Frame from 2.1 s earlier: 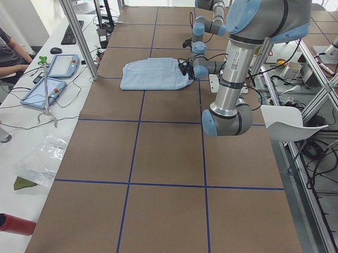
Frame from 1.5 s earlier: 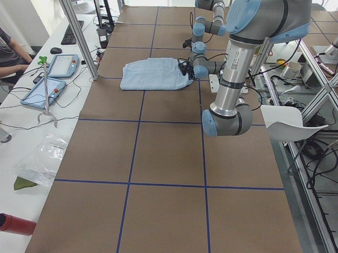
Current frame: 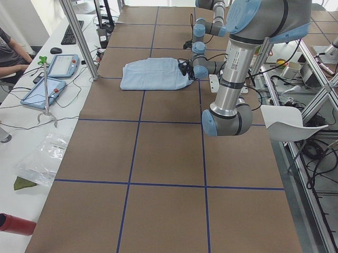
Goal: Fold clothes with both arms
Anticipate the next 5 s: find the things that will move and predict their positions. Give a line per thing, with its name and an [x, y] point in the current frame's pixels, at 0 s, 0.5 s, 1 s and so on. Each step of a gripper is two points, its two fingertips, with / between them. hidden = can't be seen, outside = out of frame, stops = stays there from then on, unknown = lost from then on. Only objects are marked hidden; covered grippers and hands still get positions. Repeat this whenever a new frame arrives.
light blue shirt: [156, 74] [156, 74] [156, 74] [156, 74] [156, 74] [156, 74] [157, 74] [157, 74] [161, 73] [165, 73] [177, 73]
robot's left gripper: [189, 79]/[189, 79] [189, 79]/[189, 79] [189, 79]/[189, 79] [190, 80]/[190, 79] [190, 80]/[189, 80] [189, 80]/[189, 80] [189, 80]/[189, 80] [190, 79]/[190, 79] [191, 78]/[191, 78] [200, 70]/[200, 70] [212, 63]/[211, 63]
robot's right gripper: [191, 69]/[197, 63] [192, 69]/[198, 64] [192, 70]/[198, 64] [192, 70]/[198, 65] [192, 69]/[196, 66] [192, 68]/[194, 67] [192, 67]/[193, 67] [192, 65]/[192, 64] [193, 60]/[193, 60] [198, 54]/[198, 54] [206, 48]/[206, 48]

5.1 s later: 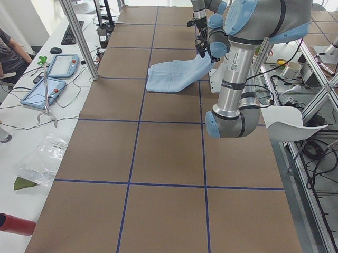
light blue shirt: [178, 73] [176, 74] [174, 76] [172, 76] [171, 77] stops
robot's left gripper: [212, 62]/[212, 62] [203, 59]/[203, 59] [187, 66]/[187, 66] [178, 69]/[178, 68] [163, 78]/[163, 78] [155, 81]/[155, 81] [155, 82]/[154, 78] [155, 86]/[151, 75] [143, 92]/[141, 81] [120, 112]/[123, 99] [116, 150]/[123, 134]
robot's right gripper: [206, 47]/[206, 47] [195, 45]/[195, 45] [175, 46]/[176, 46] [167, 52]/[167, 52] [163, 58]/[163, 58] [160, 62]/[160, 62] [156, 64]/[159, 62] [152, 62]/[159, 59] [148, 56]/[152, 51] [142, 33]/[143, 28] [149, 13]/[148, 8]

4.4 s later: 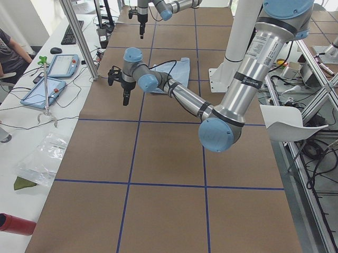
robot's left gripper: [125, 105]/[127, 93] [113, 140]/[120, 126] [121, 163]/[129, 146] [130, 182]/[135, 163] [139, 187]/[141, 168] [144, 182]/[145, 163] [145, 182]/[145, 163] [144, 181]/[145, 162] [144, 181]/[146, 163] [144, 182]/[146, 163] [145, 179]/[146, 160]
robot's right gripper: [142, 39]/[144, 34] [147, 17]/[146, 11] [157, 8]/[156, 3] [163, 9]/[163, 3] [166, 9]/[166, 5] [167, 8]/[168, 4] [169, 5]/[170, 1] stops

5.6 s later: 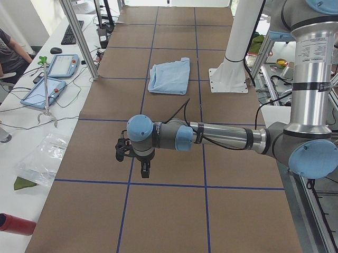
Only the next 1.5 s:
robot's left gripper: [147, 174]/[148, 155] [147, 179]/[150, 160] [148, 181]/[152, 162] [148, 181]/[152, 163]

